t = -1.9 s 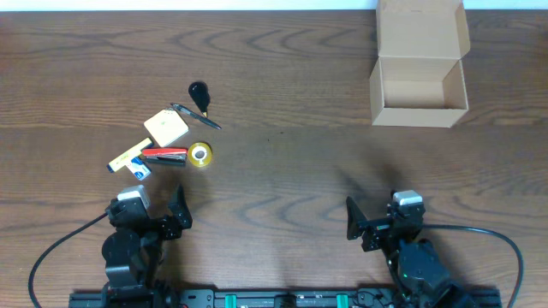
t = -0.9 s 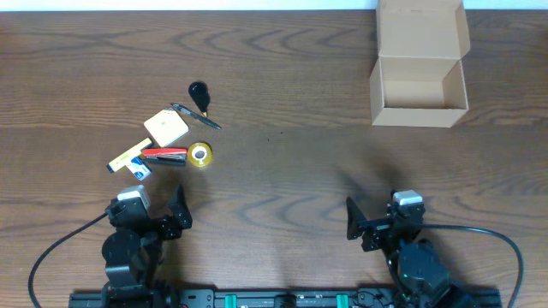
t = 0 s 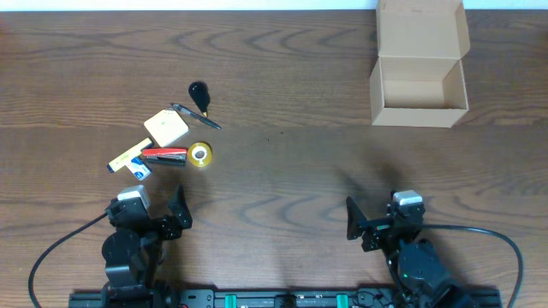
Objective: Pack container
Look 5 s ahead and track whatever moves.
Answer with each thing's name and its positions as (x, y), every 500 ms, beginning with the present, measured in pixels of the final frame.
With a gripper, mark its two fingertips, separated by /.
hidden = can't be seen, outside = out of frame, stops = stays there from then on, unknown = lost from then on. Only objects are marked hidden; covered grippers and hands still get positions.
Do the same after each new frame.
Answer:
open cardboard box: (420, 64) (420, 64) (420, 64) (420, 64) (420, 64) (422, 65) (402, 67) (366, 75) (330, 87) (294, 99) (287, 102)
robot's right gripper: (349, 199)/(390, 192) (345, 194)/(378, 190) (335, 197)/(358, 192) (348, 142)/(392, 140) (376, 84)/(418, 87) (371, 96)/(407, 98) (378, 100)/(378, 100) (291, 118)/(291, 118) (253, 143)/(253, 143) (223, 134)/(265, 132) (313, 108)/(357, 116)

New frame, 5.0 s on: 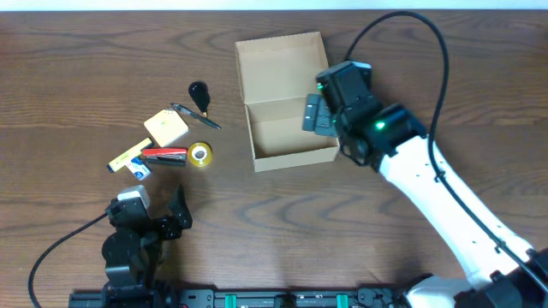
robot's left gripper: (142, 194)/(181, 187) (142, 194)/(181, 187) (142, 194)/(181, 187) (142, 194)/(181, 187) (142, 194)/(181, 187) (142, 194)/(181, 187) (142, 194)/(181, 187) (142, 194)/(181, 187) (142, 194)/(181, 187) (168, 191)/(194, 181) (153, 181)/(185, 166)
robot's right gripper: (313, 108)/(357, 116) (313, 132)/(341, 129) (321, 132)/(331, 131) (322, 135)/(329, 134) (304, 139)/(345, 137) (321, 109)/(370, 103) (361, 168)/(414, 150) (366, 198)/(416, 179) stops

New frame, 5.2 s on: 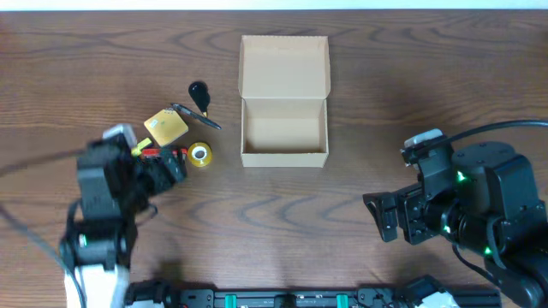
red and black stapler: (164, 157) (164, 157) (164, 157) (164, 157) (164, 157) (164, 157) (166, 156) (170, 142) (201, 106) (246, 105) (283, 105)
robot's left gripper: (142, 163)/(179, 147) (142, 138)/(181, 126) (144, 164)/(171, 133) (163, 171)/(177, 134) (166, 175)/(177, 141) (168, 169)/(173, 148) (169, 162)/(171, 154) (172, 160)/(175, 152) (198, 109)/(200, 100) (248, 109)/(252, 100) (284, 107)/(285, 98)

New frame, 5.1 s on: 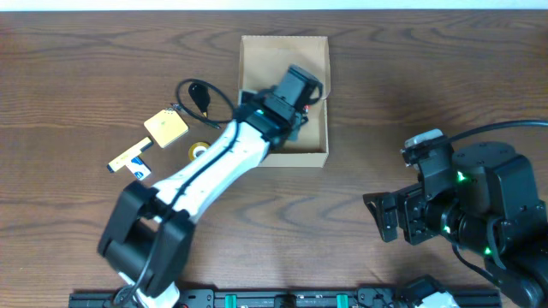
red and black stapler: (289, 104) (288, 126) (278, 119) (283, 122) stops
robot's left gripper: (291, 111)/(293, 102) (284, 130)/(285, 122) (279, 115)/(281, 106) (282, 124)/(284, 116) (281, 130)/(286, 109) (282, 119)/(288, 102) (276, 86)/(290, 70) (225, 102)/(245, 91) (175, 102)/(215, 90) (147, 104)/(190, 88) (149, 131)/(183, 110)

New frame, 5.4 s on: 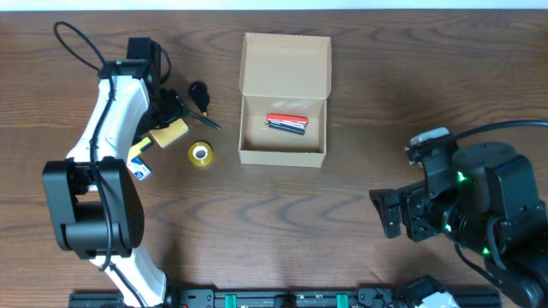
yellow notepad: (166, 127) (166, 127) (166, 127) (166, 127) (166, 128) (166, 129) (165, 129) (165, 129) (166, 120) (171, 74) (237, 79)
robot's left gripper: (143, 136)/(177, 117) (149, 136)/(181, 117) (154, 135)/(184, 115) (154, 136)/(184, 117) (152, 143)/(183, 124) (151, 141)/(181, 121) (151, 142)/(181, 122) (151, 142)/(179, 123) (154, 132)/(178, 114) (147, 81)/(177, 64) (218, 76)/(253, 71)

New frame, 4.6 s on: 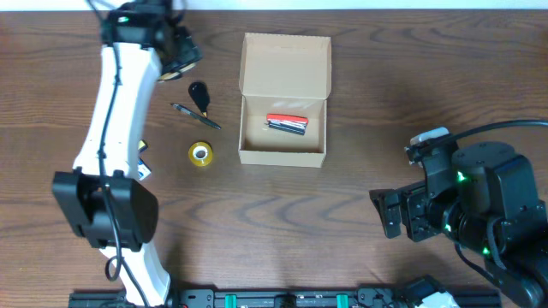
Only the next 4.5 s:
yellow notepad: (172, 65) (242, 83) (266, 106) (276, 123) (290, 132) (298, 137) stops
robot's left gripper: (159, 68)/(191, 53) (226, 82)/(261, 79) (248, 102)/(283, 100) (259, 122)/(291, 123) (274, 123)/(306, 124) (286, 133)/(317, 134) stops

